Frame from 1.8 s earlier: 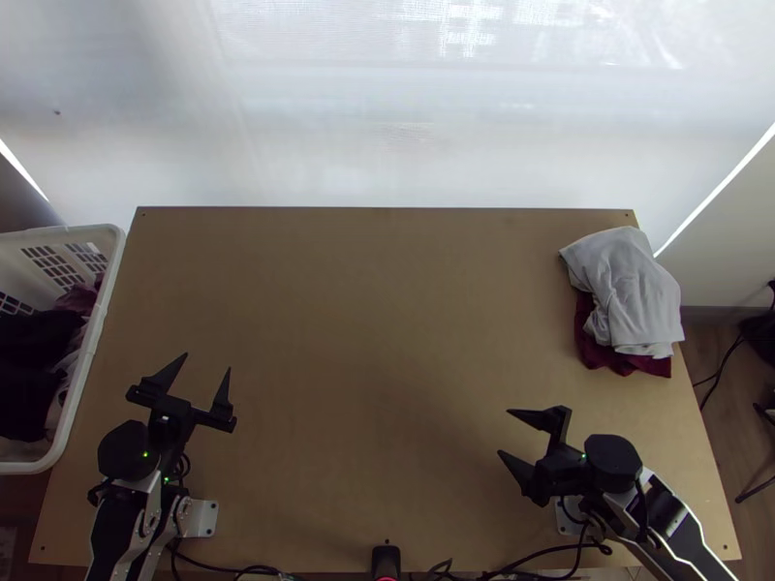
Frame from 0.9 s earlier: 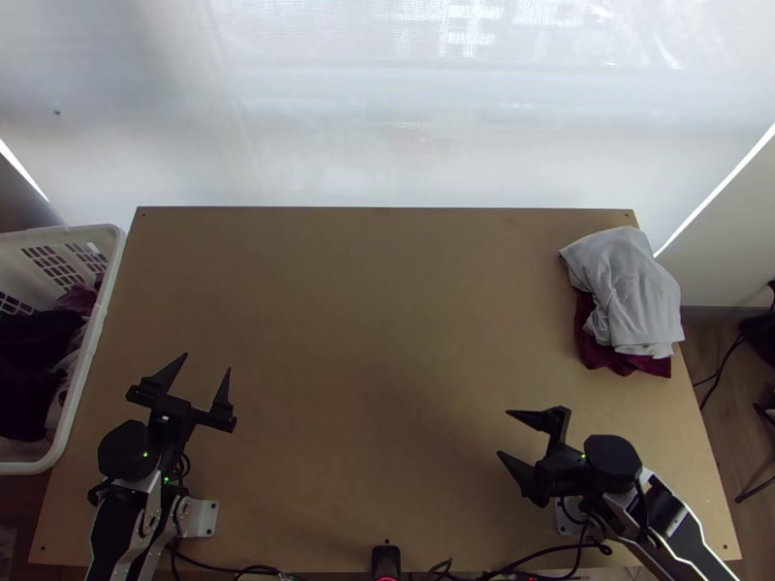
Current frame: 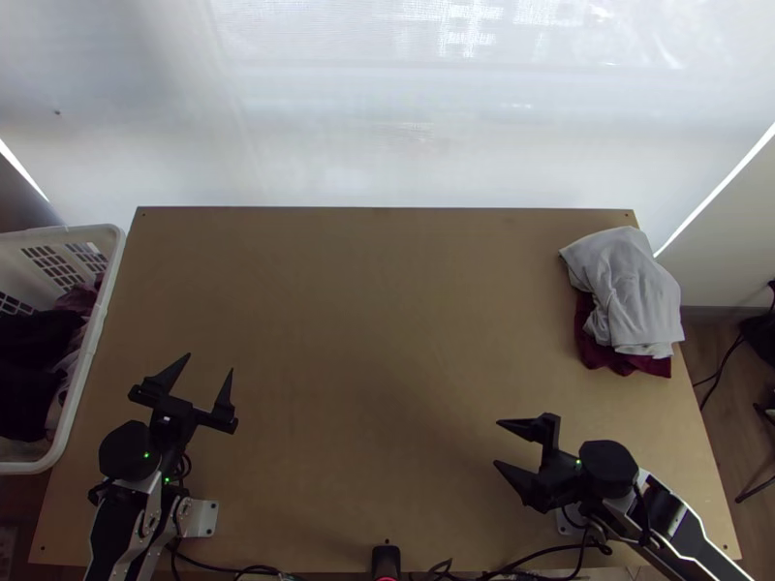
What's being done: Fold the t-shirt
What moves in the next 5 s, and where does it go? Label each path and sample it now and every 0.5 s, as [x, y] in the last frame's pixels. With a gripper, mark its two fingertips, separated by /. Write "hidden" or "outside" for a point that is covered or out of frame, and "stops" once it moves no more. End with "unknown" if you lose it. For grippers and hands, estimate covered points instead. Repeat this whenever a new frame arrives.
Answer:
robot's left gripper: [195, 357]/[238, 374] [208, 359]/[249, 379] [213, 357]/[251, 381] [166, 336]/[214, 353] [77, 315]/[134, 315] outside/[15, 312] outside/[3, 327] outside/[12, 332] outside/[32, 338] outside/[21, 338] outside/[22, 348]
robot's right gripper: [495, 469]/[495, 426] [495, 473]/[491, 432] [489, 426]/[507, 387] [506, 391]/[542, 354] [524, 328]/[574, 293] [518, 298]/[572, 279] [502, 265]/[559, 246] [462, 259]/[514, 237] [447, 258]/[496, 233] [447, 261]/[496, 236] [444, 263]/[494, 239]

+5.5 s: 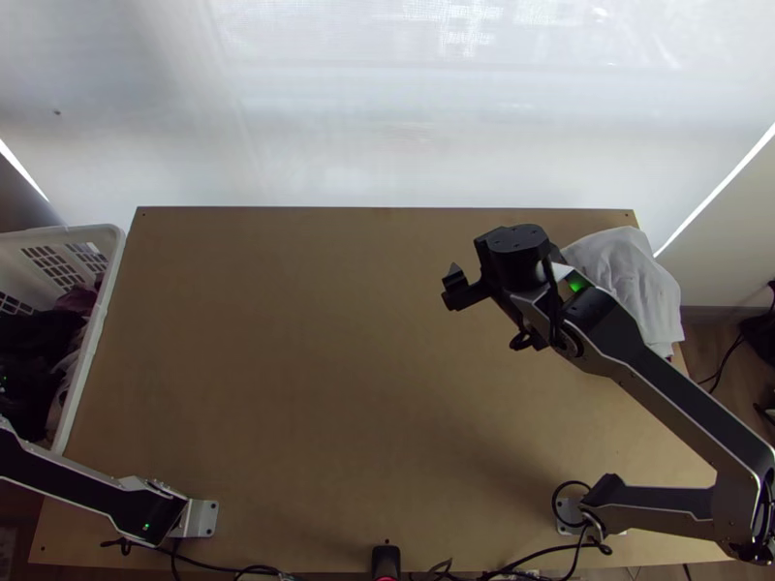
black t-shirt: [27, 369] [32, 371] [50, 367] [116, 355] [230, 346] [300, 349] [342, 350] [348, 350] [354, 353] stops
robot's left gripper: [9, 356]/[9, 356] [47, 341]/[47, 341] [112, 311]/[112, 311] [240, 284]/[240, 284] [410, 293]/[410, 293] [539, 324]/[539, 324] [536, 285]/[562, 330] [528, 315]/[550, 360] [464, 345]/[482, 379] [367, 262]/[392, 294] [250, 271]/[283, 294]
robot's right gripper: [448, 265]/[497, 241] [450, 262]/[500, 239] [461, 258]/[512, 236] [480, 281]/[531, 259] [504, 293]/[553, 275] [561, 296]/[612, 289] [580, 304]/[632, 300] [579, 302]/[630, 298] [585, 301]/[636, 297] [547, 314]/[593, 302] [516, 318]/[562, 303]

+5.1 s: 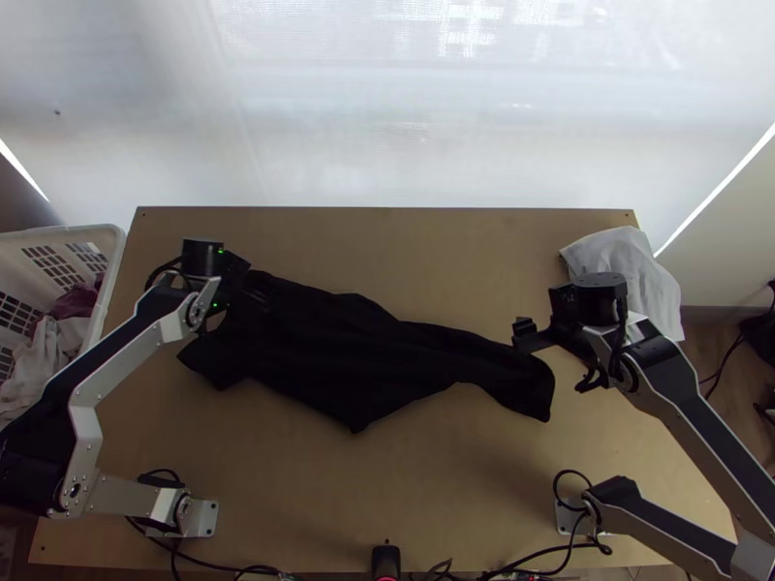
black t-shirt: [354, 353] [354, 353] [354, 353] [355, 353] [362, 355] [386, 362] [421, 372] [431, 375] stops
robot's left gripper: [228, 275]/[262, 297] [183, 310]/[218, 325] [203, 338]/[234, 354] [218, 349]/[232, 356] [235, 354]/[235, 354] [337, 353]/[337, 353] [491, 374]/[491, 374] [572, 424]/[572, 424] [571, 410]/[572, 459] [505, 321]/[519, 370] [372, 303]/[393, 341]
robot's right gripper: [513, 319]/[558, 304] [503, 321]/[548, 306] [501, 322]/[547, 307] [500, 323]/[545, 307] [500, 323]/[545, 307] [507, 317]/[553, 302] [557, 314]/[606, 307] [601, 327]/[654, 328] [614, 330]/[667, 334] [582, 337]/[633, 331] [508, 421]/[541, 384]

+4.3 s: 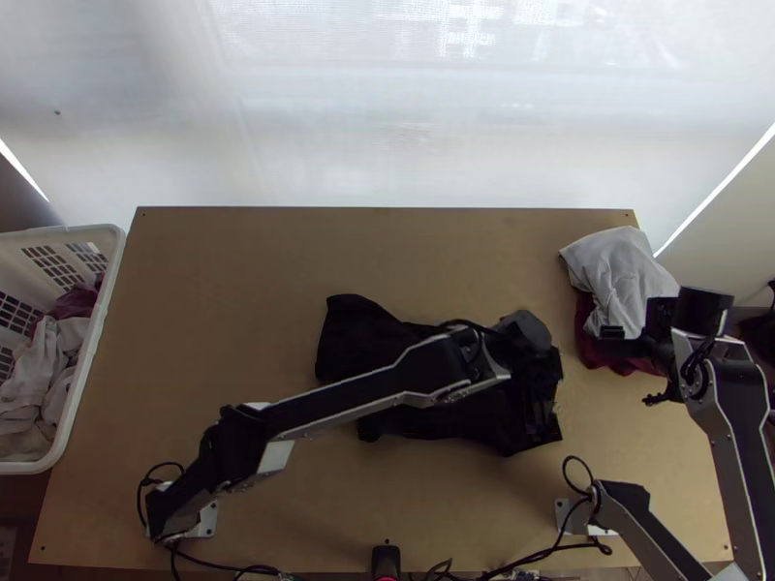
black t-shirt: [432, 378] [432, 378] [432, 378] [432, 378] [432, 378] [432, 378] [432, 378] [432, 378] [432, 378] [433, 378] [453, 370]
robot's left gripper: [553, 362]/[561, 414] [416, 292]/[436, 333] [335, 319]/[357, 355] [296, 327]/[320, 360] [284, 332]/[309, 365] [277, 339]/[303, 371] [274, 342]/[299, 374] [270, 344]/[296, 376] [267, 345]/[294, 377] [274, 349]/[299, 382] [299, 348]/[321, 384]
robot's right gripper: [607, 330]/[661, 331] [529, 381]/[572, 356] [497, 466]/[513, 417] [461, 460]/[468, 409] [437, 448]/[445, 400] [433, 442]/[441, 399] [432, 428]/[437, 401] [433, 430]/[437, 407] [434, 418]/[435, 416] [437, 376]/[437, 376] [484, 319]/[484, 319]

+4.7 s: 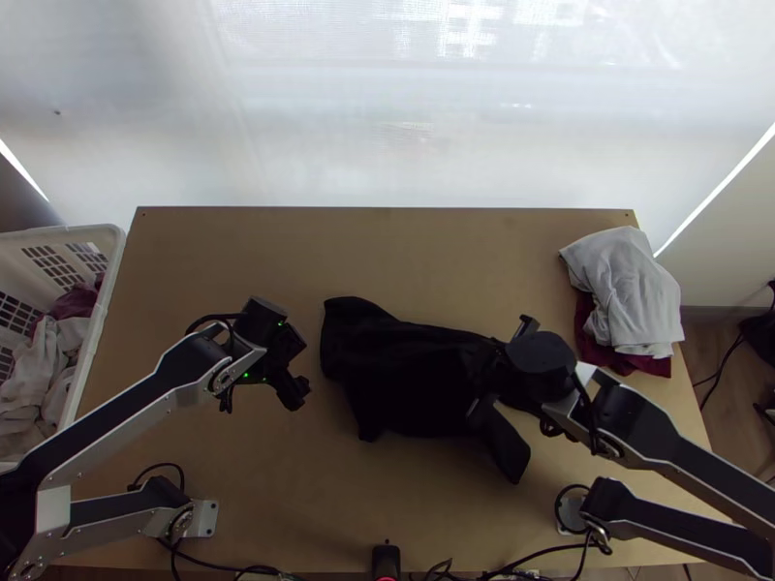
black t-shirt: [434, 379] [466, 363] [498, 348] [524, 336] [524, 337] [526, 336] [518, 333] [480, 324] [447, 332] [444, 355] [458, 368]
robot's left gripper: [282, 351]/[306, 385] [314, 350]/[334, 387] [354, 356]/[369, 396] [404, 340]/[418, 381] [409, 327]/[428, 365] [409, 342]/[417, 356] [395, 336]/[395, 336] [319, 295]/[319, 295] [265, 277]/[265, 277] [282, 346]/[282, 346] [325, 319]/[346, 348]
robot's right gripper: [452, 350]/[452, 350] [512, 302]/[512, 302] [601, 263]/[601, 263] [634, 265]/[634, 265] [636, 271]/[636, 271] [637, 267]/[637, 267] [641, 270]/[641, 270] [650, 270]/[650, 270] [624, 282]/[624, 282] [592, 310]/[592, 310] [582, 310]/[582, 310]

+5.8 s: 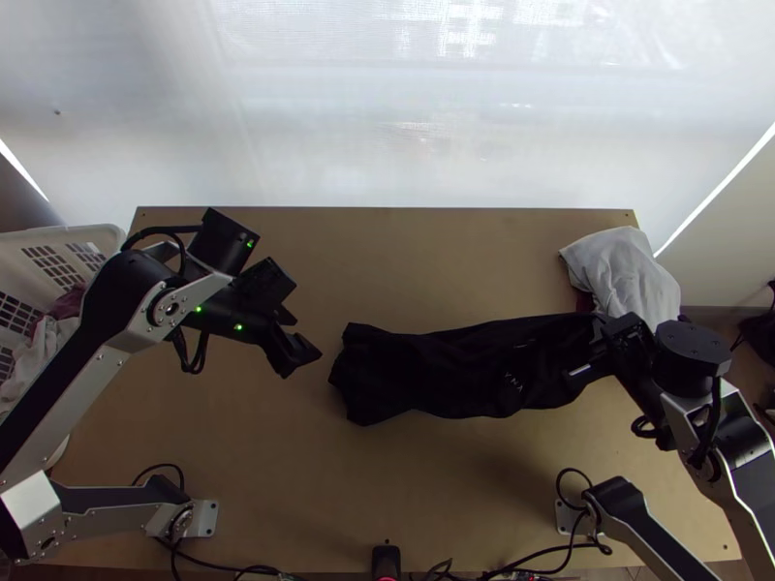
black t-shirt: [460, 369] [460, 369] [462, 368] [463, 369] [463, 369] [465, 369] [467, 368] [467, 366] [438, 324] [393, 296] [369, 294]
robot's left gripper: [294, 321]/[322, 356] [317, 382]/[339, 420] [336, 372]/[358, 394] [323, 353]/[348, 373] [328, 345]/[355, 369] [345, 353]/[367, 372] [356, 370]/[356, 370] [331, 349]/[331, 349] [246, 275]/[246, 275] [150, 228]/[150, 228] [100, 238]/[100, 238]
robot's right gripper: [590, 313]/[590, 313] [590, 313]/[590, 313] [595, 311]/[595, 311] [596, 312]/[596, 312] [593, 314]/[593, 314] [591, 313]/[591, 313] [596, 313]/[596, 313] [600, 316]/[600, 316] [615, 290]/[615, 290] [627, 257]/[627, 257] [647, 262]/[647, 262]

